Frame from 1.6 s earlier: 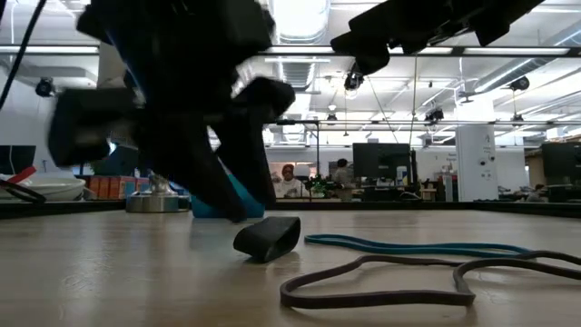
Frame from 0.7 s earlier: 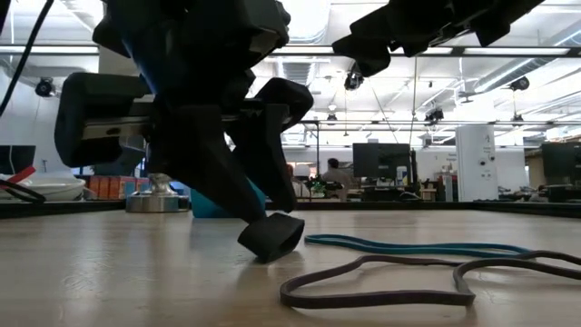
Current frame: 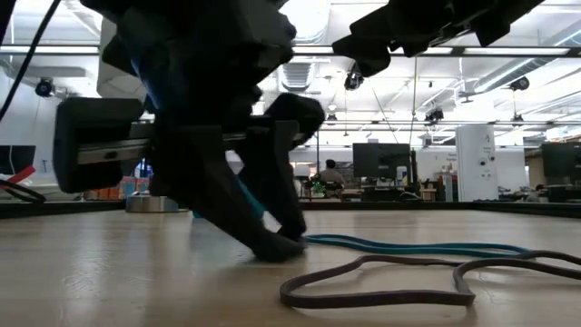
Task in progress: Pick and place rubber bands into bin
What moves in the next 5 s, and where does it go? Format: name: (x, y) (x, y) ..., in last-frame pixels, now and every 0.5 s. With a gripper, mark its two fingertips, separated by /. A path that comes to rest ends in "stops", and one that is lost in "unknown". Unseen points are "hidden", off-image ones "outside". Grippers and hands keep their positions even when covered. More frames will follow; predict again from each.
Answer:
wide black rubber band: (278, 247) (288, 244) (296, 241) (294, 236) (294, 236) (294, 236) (294, 236) (294, 236) (294, 236) (294, 236) (302, 237)
robot's left gripper: (289, 228)/(262, 242) (292, 244)/(287, 247) (285, 233)/(285, 233) (281, 178)/(281, 179) (289, 160)/(289, 160) (261, 167)/(260, 167) (223, 174)/(223, 174) (246, 167)/(246, 167) (277, 207)/(277, 207) (278, 207)/(261, 221) (293, 218)/(270, 239)
robot's right gripper: (351, 33)/(334, 49) (352, 36)/(335, 51) (352, 36)/(335, 51) (354, 40)/(337, 55) (354, 41)/(337, 56) (360, 51)/(343, 67) (364, 57)/(347, 73) (366, 61)/(349, 77) (369, 66)/(352, 82) stops

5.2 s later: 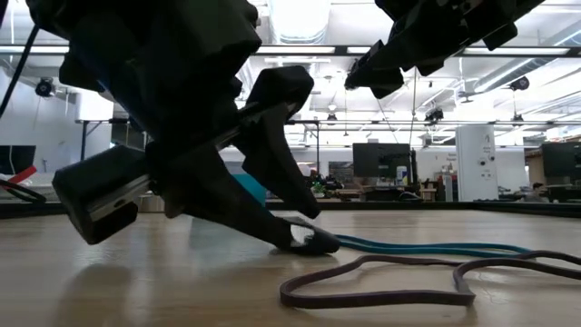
wide black rubber band: (307, 237) (297, 207) (287, 177) (268, 155) (245, 137) (251, 160) hidden hidden hidden hidden hidden
robot's left gripper: (306, 214)/(285, 236) (308, 213)/(298, 225) (295, 192)/(295, 192) (262, 149)/(262, 149) (239, 130)/(239, 130) (243, 154)/(243, 154) (239, 153)/(241, 159) (229, 151)/(231, 157) (222, 80)/(217, 82) (209, 59)/(202, 60) (208, 62)/(201, 63)
robot's right gripper: (370, 67)/(352, 82) (370, 67)/(352, 82) (370, 67)/(352, 82) (370, 67)/(352, 82) (370, 68)/(353, 83) (371, 70)/(353, 85) (372, 71)/(354, 85) (383, 92)/(365, 107) (435, 177)/(406, 196) (446, 194)/(411, 203) (421, 236)/(392, 235)

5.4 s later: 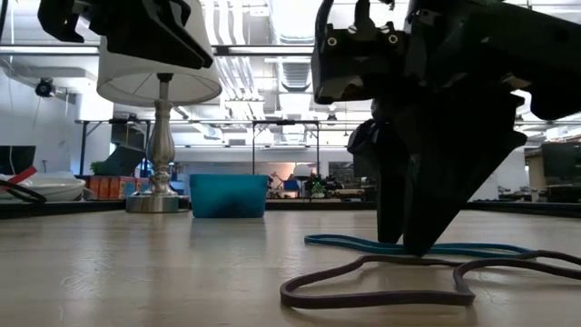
teal rubber band: (418, 246) (418, 246) (418, 247) (398, 239) (356, 201) (323, 143) (266, 123) (238, 123) (248, 125) (243, 137) (241, 144)
robot's left gripper: (208, 62)/(201, 63) (208, 62)/(201, 63) (208, 62)/(201, 63) (208, 61)/(202, 62) (209, 60)/(202, 61) (193, 50)/(187, 50) (142, 37)/(131, 35) (130, 31)/(116, 28) stops
robot's right gripper: (429, 270)/(402, 261) (439, 276)/(418, 260) (447, 278)/(437, 273) (425, 255)/(425, 255) (373, 200)/(373, 200) (333, 124)/(333, 124) (281, 100)/(281, 100) (251, 108)/(251, 108) (248, 114)/(248, 114) (242, 132)/(242, 132) (237, 134)/(238, 134)

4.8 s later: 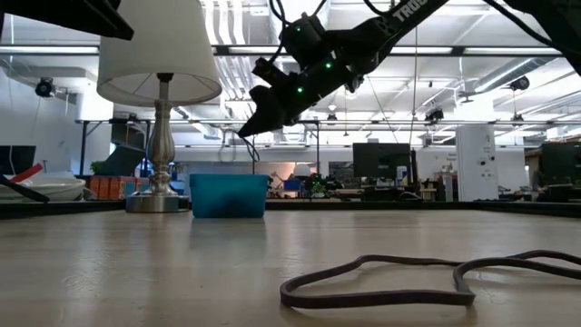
long brown rubber band: (438, 278) (438, 278) (438, 278) (438, 278) (438, 278) (438, 278) (438, 278) (438, 278) (438, 279) (438, 280) (386, 243)
robot's left gripper: (130, 32)/(116, 29) (130, 32)/(116, 30) (130, 40)/(116, 38) (132, 45)/(118, 44) (134, 41)/(120, 40) stops
robot's right gripper: (240, 135)/(240, 135) (236, 135)/(240, 136) (272, 103)/(271, 107) (370, 109)/(360, 117) (505, 128)/(482, 138) (534, 173)/(510, 179) (541, 219)/(516, 222) (551, 263)/(524, 263) (558, 293)/(536, 290) (520, 271)/(520, 271) (402, 179)/(402, 179)

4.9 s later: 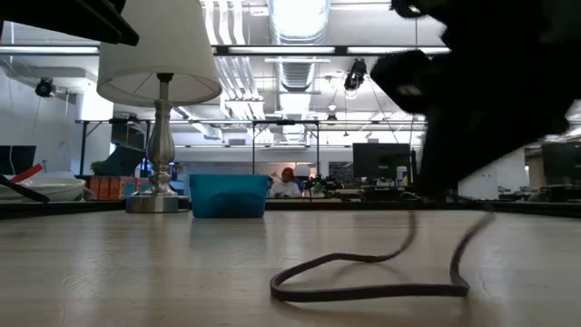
long brown rubber band: (398, 254) (339, 195) (289, 121) (262, 107) (238, 115) (241, 118) (242, 128) (237, 154) hidden hidden hidden
robot's right gripper: (423, 199)/(423, 199) (340, 111)/(340, 111) (298, 56)/(298, 56) (268, 52)/(268, 52) (249, 76)/(249, 76) (246, 86)/(246, 85) (245, 86)/(245, 86) (239, 126)/(239, 126) (240, 136)/(243, 136) (261, 134)/(262, 138) (336, 121)/(329, 130)

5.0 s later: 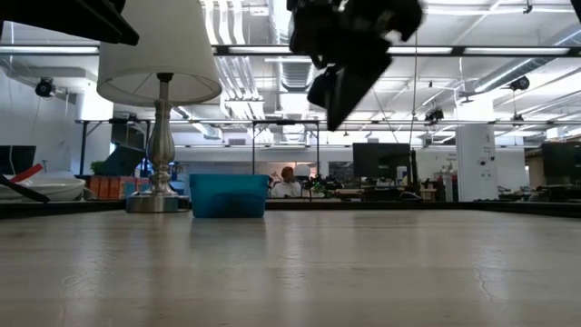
green rubber band: hidden hidden hidden hidden hidden hidden hidden (564, 262) (483, 219) (335, 143) (271, 131)
robot's right gripper: (336, 121)/(329, 130) (476, 116)/(453, 130) outside/(557, 148) outside outside outside outside (550, 235)/(549, 235) (434, 174)/(434, 174) (315, 98)/(315, 98) (267, 107)/(266, 107)

